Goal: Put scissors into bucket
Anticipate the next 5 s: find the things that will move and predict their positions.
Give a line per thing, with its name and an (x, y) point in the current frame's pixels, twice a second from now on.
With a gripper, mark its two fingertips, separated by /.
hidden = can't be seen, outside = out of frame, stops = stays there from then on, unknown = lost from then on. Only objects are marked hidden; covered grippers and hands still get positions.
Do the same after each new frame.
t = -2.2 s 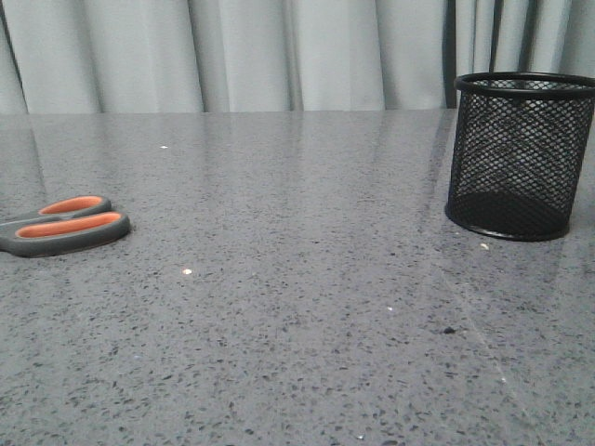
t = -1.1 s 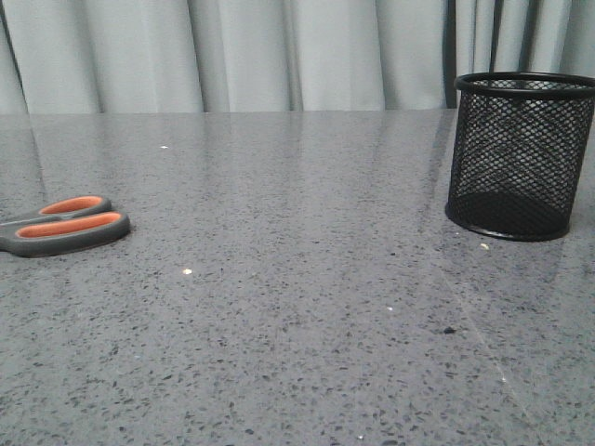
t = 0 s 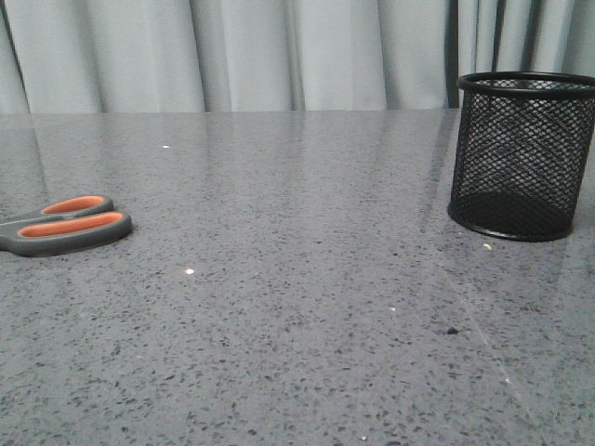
grey and orange scissors: (51, 227) (51, 227) (51, 227) (51, 227) (51, 227) (51, 227) (51, 227) (57, 223) (68, 215) (33, 87) hidden
robot's left gripper: outside outside outside outside outside outside outside (1, 216)/outside (4, 221)/outside (56, 73)/(49, 84) outside

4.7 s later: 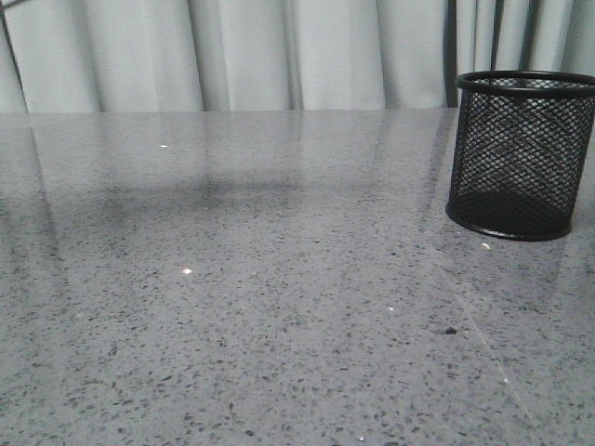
grey and orange scissors: (7, 3) hidden hidden (239, 5) hidden (547, 33) (527, 62) (531, 90) (539, 100) stops
black mesh bucket: (519, 156) (519, 156) (519, 156) (519, 156) (519, 156) (519, 156) (509, 151) stops

